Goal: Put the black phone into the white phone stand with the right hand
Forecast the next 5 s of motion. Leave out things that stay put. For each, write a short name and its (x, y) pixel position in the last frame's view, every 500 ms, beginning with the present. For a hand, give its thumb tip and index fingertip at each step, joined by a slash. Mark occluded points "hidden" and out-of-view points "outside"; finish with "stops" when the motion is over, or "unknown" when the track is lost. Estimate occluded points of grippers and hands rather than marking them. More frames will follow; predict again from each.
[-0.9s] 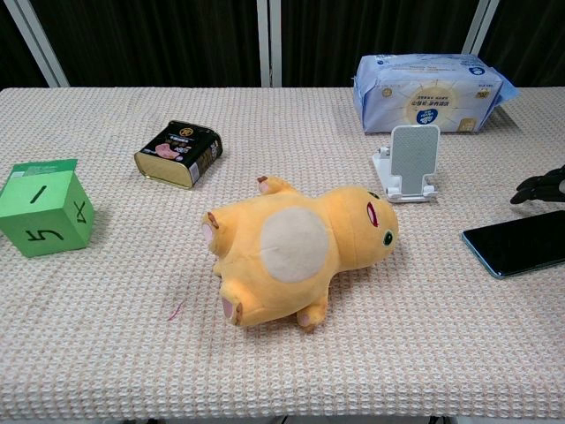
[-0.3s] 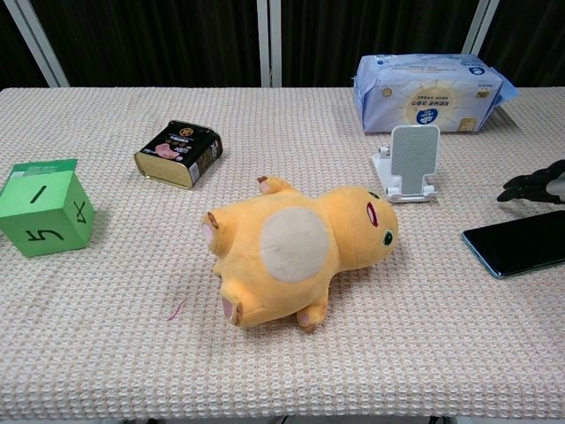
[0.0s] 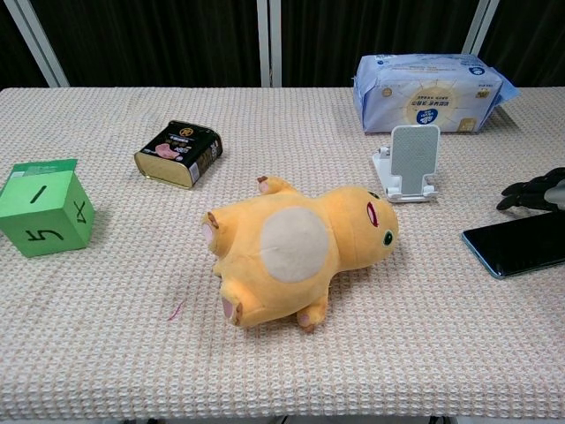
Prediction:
black phone: (539, 240) (540, 240) (538, 237) (538, 224) (555, 122) (513, 78) (475, 88) (447, 102) (435, 111) (428, 123) (422, 132)
right robot hand: (505, 194)/(497, 208) (535, 205)/(508, 218) (532, 211)/(521, 239) (524, 202)/(533, 244) outside (516, 55)/(470, 38) (484, 80)/(429, 76) (456, 99)/(397, 103) (445, 110)/(386, 115) (440, 122)/(380, 127) (435, 130)/(372, 138)

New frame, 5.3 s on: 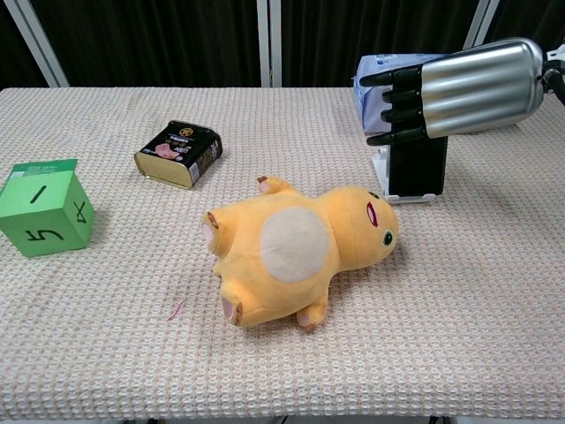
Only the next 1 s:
right robot hand: (433, 132)/(366, 141) (443, 132)/(373, 142) (493, 119)/(388, 95)

